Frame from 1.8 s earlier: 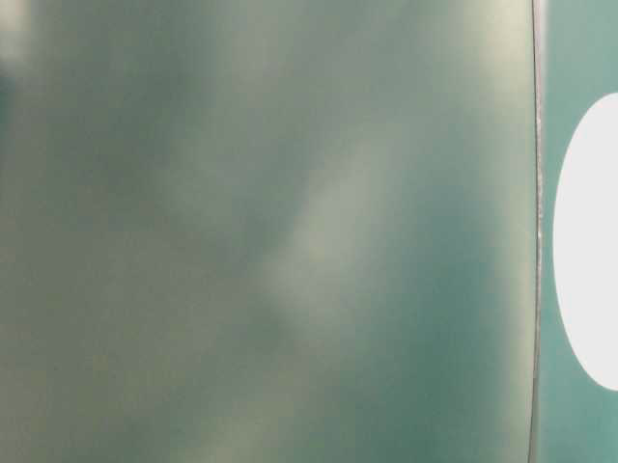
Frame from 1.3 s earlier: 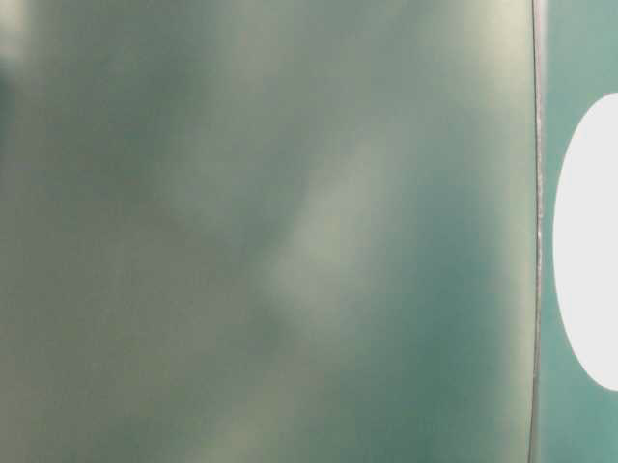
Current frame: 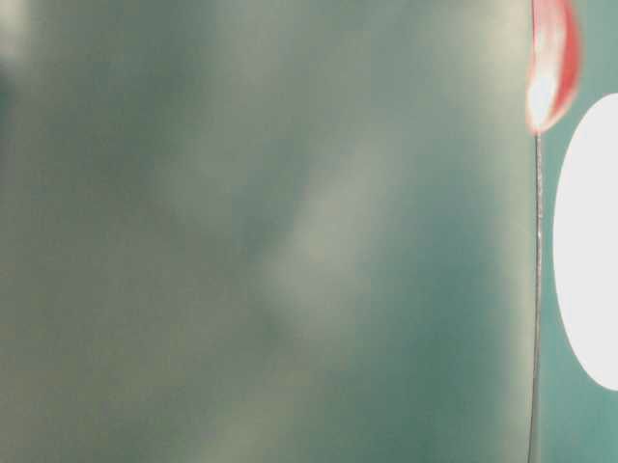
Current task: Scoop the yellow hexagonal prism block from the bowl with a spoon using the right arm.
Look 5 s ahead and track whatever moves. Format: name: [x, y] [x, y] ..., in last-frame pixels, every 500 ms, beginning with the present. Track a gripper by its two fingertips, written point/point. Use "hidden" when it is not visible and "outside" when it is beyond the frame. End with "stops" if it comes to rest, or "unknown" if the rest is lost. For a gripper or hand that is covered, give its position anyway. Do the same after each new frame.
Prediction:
red spoon: [551, 31] [514, 58] [477, 85] [517, 112] [546, 111] [567, 114] [593, 120] [611, 138] [616, 176] [610, 200] [601, 209]
robot's right gripper: outside outside/[415, 6] [421, 34]/[420, 56] [485, 87]/[482, 103] [507, 95]/[501, 107] [529, 108]/[521, 114] [570, 94]/[557, 104] [601, 117]/[583, 124] [590, 178]/[573, 178] [590, 223]/[573, 216] [581, 246]/[564, 237]

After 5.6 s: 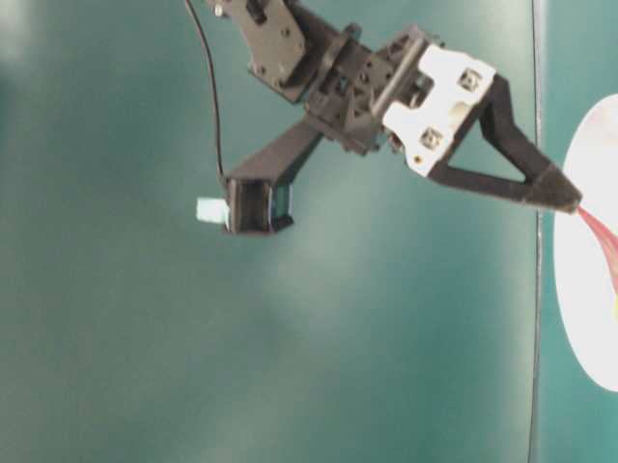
red spoon: [589, 221] [519, 199] [432, 191] [369, 185] [350, 186] [346, 186] [346, 186] [344, 188] [350, 185] stops
yellow hexagonal prism block: [611, 307] [542, 287] [451, 282] [383, 278] [364, 279] [361, 279] [362, 278] [359, 280] [365, 278] stops
robot's right gripper: [568, 217]/[550, 210] [500, 177]/[490, 177] [396, 166]/[398, 168] [314, 153]/[326, 158] [307, 155]/[320, 159] [306, 157]/[319, 161] [306, 156]/[319, 160] [300, 161]/[314, 164] [310, 157]/[323, 160] stops

